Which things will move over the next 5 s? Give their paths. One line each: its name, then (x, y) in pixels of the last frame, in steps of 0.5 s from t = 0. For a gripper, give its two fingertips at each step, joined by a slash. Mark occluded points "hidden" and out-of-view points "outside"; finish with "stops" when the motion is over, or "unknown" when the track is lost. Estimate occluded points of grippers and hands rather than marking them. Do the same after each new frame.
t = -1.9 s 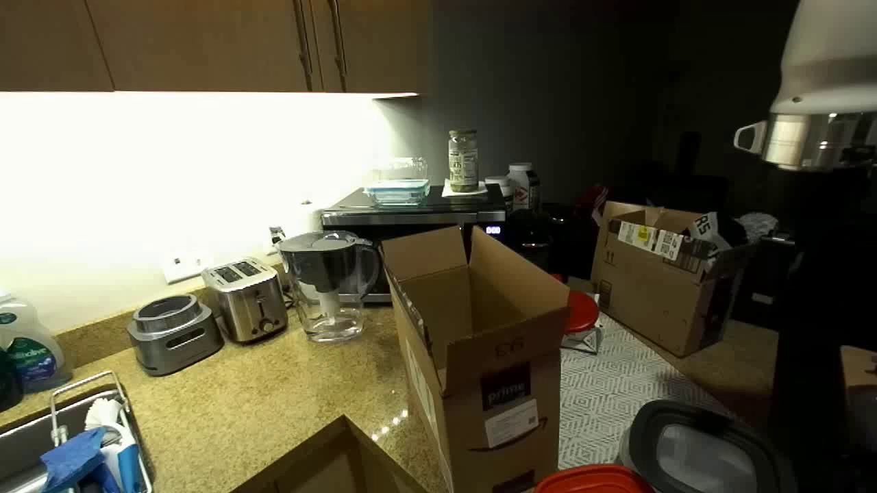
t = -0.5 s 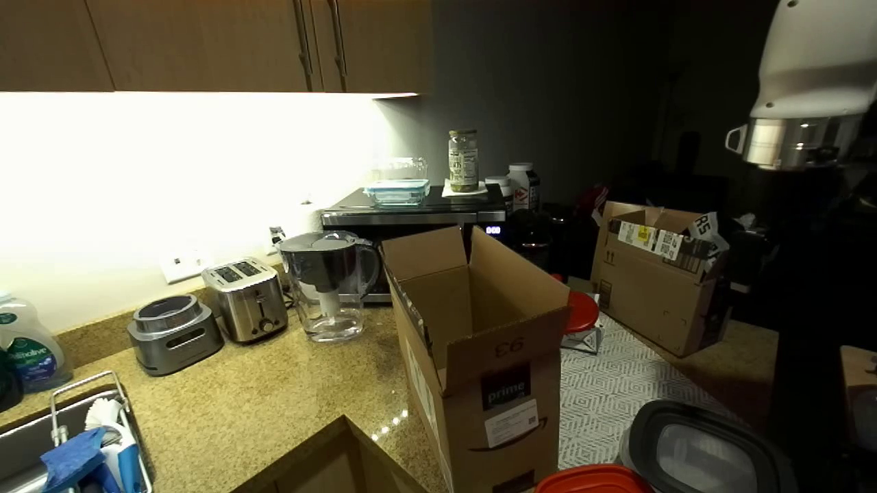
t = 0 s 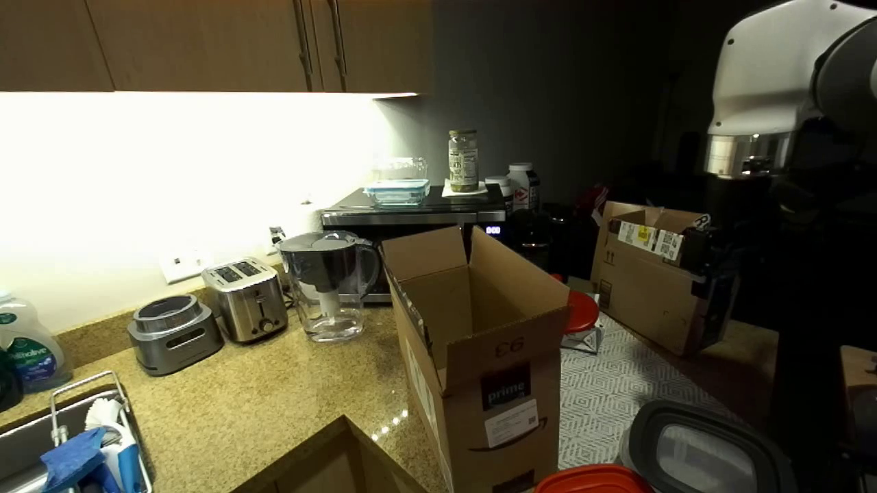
black robot gripper: (721, 308)/(758, 294) (678, 309)/(720, 301) (649, 308)/(693, 303) (622, 304)/(668, 301) (599, 305)/(645, 302) (582, 316)/(625, 311) (581, 327)/(619, 319) (581, 329)/(618, 320) (579, 329)/(615, 321) (570, 333)/(606, 325) (560, 340)/(597, 331)

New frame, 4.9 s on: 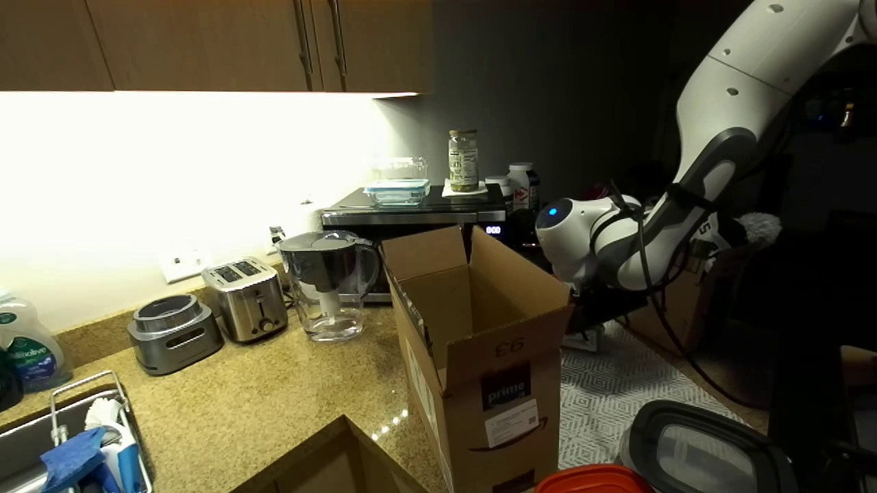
black robot gripper: (563, 341)/(600, 331) (553, 337)/(590, 331) (547, 327)/(584, 326) (546, 327)/(583, 327) (548, 320)/(582, 322) (549, 313)/(581, 317) (550, 306)/(580, 312) (551, 300)/(579, 307) (558, 306)/(573, 310) (559, 311)/(564, 313) (552, 309)/(558, 310)

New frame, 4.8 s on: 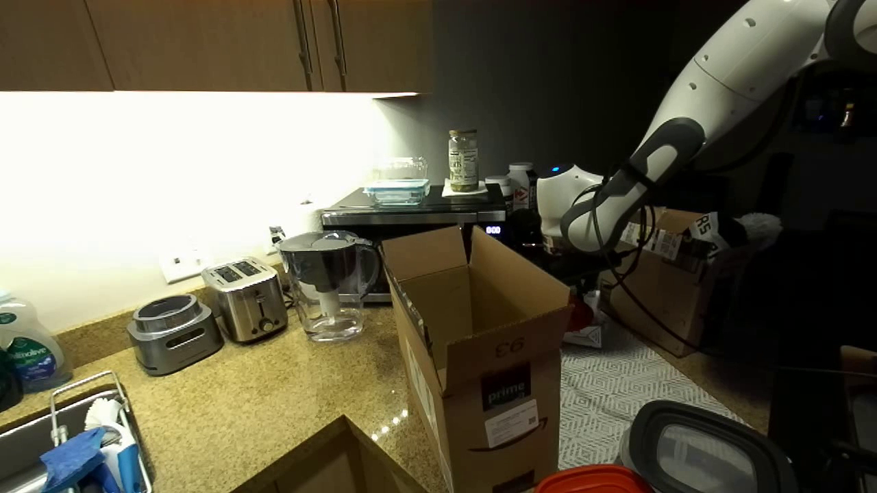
red oven mitt: (558, 307) hidden hidden hidden hidden (531, 277) (546, 264) (561, 249) (570, 238) (587, 245) (604, 253)
black robot gripper: (555, 314)/(560, 315) (548, 301)/(553, 303) (541, 289)/(546, 291) (534, 277)/(540, 279) (532, 265)/(538, 267) (534, 251)/(539, 253) (551, 228)/(557, 229) (571, 205)/(576, 206) (581, 188)/(586, 190) (590, 174)/(596, 174) (599, 159)/(606, 159)

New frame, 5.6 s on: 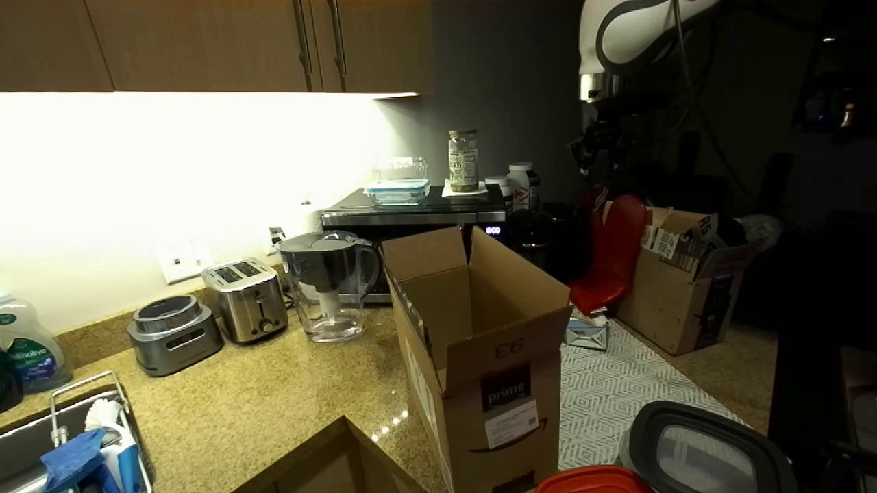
black robot gripper: (582, 181)/(611, 179) (576, 213)/(618, 208) (579, 216)/(624, 210) (585, 215)/(627, 210) (586, 215)/(629, 210) (586, 215)/(629, 210) (587, 213)/(630, 208) (594, 200)/(634, 195) (603, 192)/(640, 188) (605, 198)/(639, 191) (607, 204)/(639, 194)

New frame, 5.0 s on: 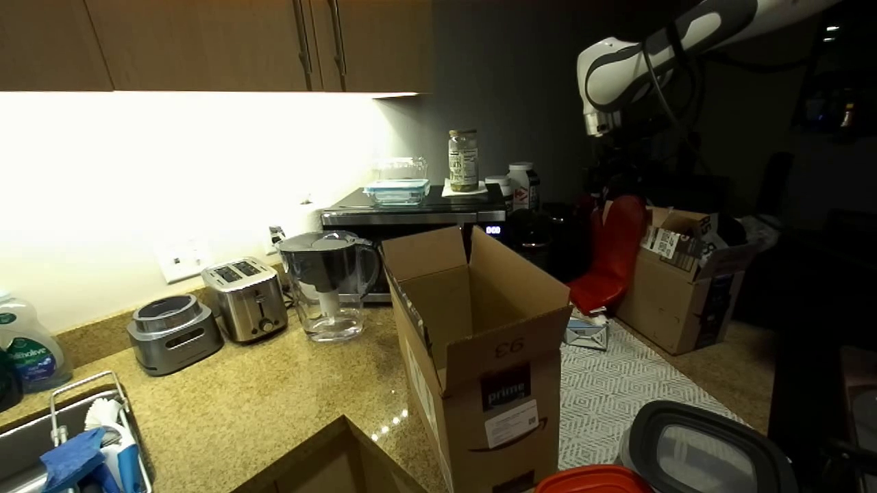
black robot gripper: (607, 204)/(639, 194) (604, 207)/(636, 196) (603, 207)/(635, 196) (606, 207)/(637, 196) (607, 210)/(637, 198) (608, 212)/(638, 200) (609, 218)/(639, 205) (609, 223)/(639, 210) (607, 222)/(632, 211) (605, 220)/(620, 212) (608, 218)/(614, 215)

